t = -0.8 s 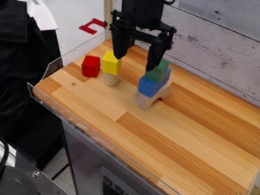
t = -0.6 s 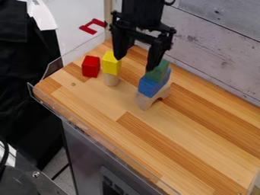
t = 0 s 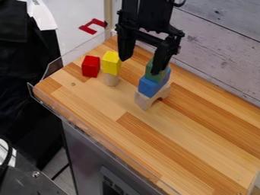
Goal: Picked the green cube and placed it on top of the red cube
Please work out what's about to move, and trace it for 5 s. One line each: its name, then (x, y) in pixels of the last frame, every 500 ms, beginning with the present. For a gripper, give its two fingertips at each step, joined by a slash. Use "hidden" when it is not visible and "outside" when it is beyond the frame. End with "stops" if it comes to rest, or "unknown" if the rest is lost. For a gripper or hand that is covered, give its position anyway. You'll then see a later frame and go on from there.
green cube: (156, 70) (156, 69) (154, 69) (153, 68) (140, 52) (121, 30) (102, 34) (92, 37) (88, 44) (87, 48) (86, 49)
black robot gripper: (124, 60)/(155, 74) (133, 57)/(163, 70) (134, 60)/(162, 72) (136, 64)/(161, 74) (126, 50)/(149, 57) (110, 30)/(131, 34) (92, 35)/(112, 38) (81, 39)/(101, 42) (78, 46)/(97, 48) (76, 50)/(95, 52) (75, 51)/(95, 53)

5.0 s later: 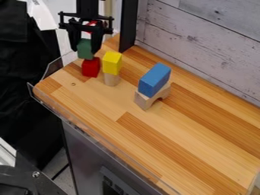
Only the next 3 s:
green cube: (86, 49) (86, 51) (87, 52) (88, 55) stops
black robot gripper: (75, 51)/(95, 53) (75, 53)/(95, 55) (76, 54)/(96, 56) (74, 54)/(101, 57) (72, 35)/(102, 38) (79, 25)/(112, 30) (105, 40)/(137, 50)

